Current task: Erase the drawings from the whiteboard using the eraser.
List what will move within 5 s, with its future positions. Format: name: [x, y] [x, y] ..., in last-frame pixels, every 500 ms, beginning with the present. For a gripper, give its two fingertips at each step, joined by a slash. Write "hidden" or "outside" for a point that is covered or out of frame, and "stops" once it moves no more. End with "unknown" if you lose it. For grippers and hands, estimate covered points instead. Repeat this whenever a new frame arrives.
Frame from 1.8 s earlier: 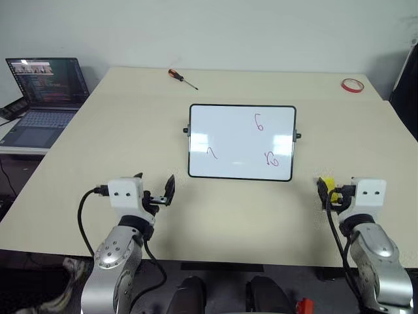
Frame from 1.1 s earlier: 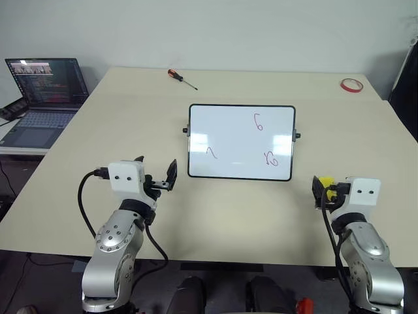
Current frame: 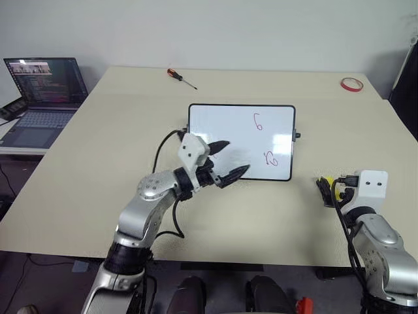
yellow and black eraser: [329, 189] [329, 189] [329, 189] [329, 189] [329, 188] [331, 186] [322, 166] [295, 132] [274, 114] [263, 115] [252, 122]
left gripper: [230, 143]/[250, 165] [265, 167]/[272, 198] [266, 164]/[272, 196] [263, 163]/[270, 195] [265, 162]/[272, 194] [265, 159]/[273, 191] [253, 147]/[265, 176] [233, 135]/[250, 159] [220, 126]/[241, 147] [219, 122]/[240, 143] [218, 121]/[240, 141]
right gripper: [317, 181]/[349, 178] [315, 177]/[347, 175] [306, 183]/[338, 179] [308, 182]/[340, 178] [314, 180]/[339, 178] [319, 177]/[339, 176] [310, 159]/[329, 158] [285, 126]/[304, 125] [264, 110]/[282, 109] [253, 113]/[270, 110] [243, 122]/[259, 117]

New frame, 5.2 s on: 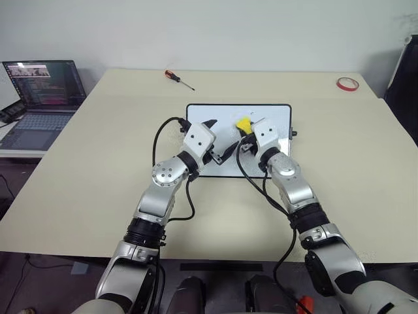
yellow and black eraser: [247, 128] [260, 118] [247, 120] [256, 116] [264, 126] [269, 137] [275, 147] [272, 158] [273, 158] [280, 164] [292, 175]
left gripper: [217, 120]/[239, 141] [220, 118]/[241, 139] [220, 118]/[240, 139] [220, 118]/[241, 139] [219, 126]/[240, 148] [223, 136]/[244, 159] [227, 145]/[247, 169] [227, 147]/[247, 171] [228, 146]/[247, 170] [229, 146]/[249, 170] [231, 146]/[251, 170]
right gripper: [239, 128]/[254, 122] [251, 117]/[267, 112] [238, 122]/[253, 114] [248, 116]/[263, 110] [255, 124]/[272, 120] [260, 135]/[277, 130] [265, 146]/[281, 141] [264, 158]/[279, 151] [265, 160]/[278, 152] [271, 165]/[285, 157] [284, 177]/[298, 169]

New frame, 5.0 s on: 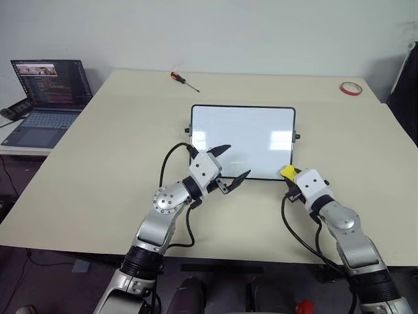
yellow and black eraser: [292, 175] [284, 165] [249, 142] [235, 135] [230, 133] [226, 131] [204, 171] [219, 132] [228, 135] [294, 160] [342, 182]
left gripper: [231, 146]/[251, 170] [212, 151]/[234, 171] [180, 163]/[207, 175] [173, 164]/[201, 174] [172, 162]/[199, 171] [170, 160]/[198, 169] [170, 162]/[199, 171] [175, 158]/[203, 168] [182, 153]/[210, 165] [232, 161]/[248, 184] [270, 169]/[277, 200]
right gripper: [284, 177]/[298, 169] [274, 164]/[290, 158] [240, 143]/[254, 134] [227, 137]/[239, 127] [223, 135]/[235, 125] [219, 134]/[231, 124] [201, 177]/[206, 164] [214, 137]/[224, 126] [221, 138]/[232, 128] [286, 159]/[301, 154] [332, 178]/[351, 177]

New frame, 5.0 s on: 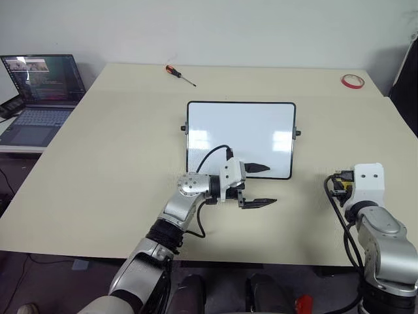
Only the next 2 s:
yellow and black eraser: [342, 182] [334, 185] [327, 184] stops
left gripper: [270, 169]/[277, 200] [272, 170]/[279, 201] [268, 167]/[275, 199] [261, 159]/[269, 192] [192, 146]/[215, 163]
right gripper: [332, 178]/[351, 177] [324, 181]/[342, 179] [317, 180]/[336, 177] [317, 174]/[344, 171] [329, 164]/[363, 166]

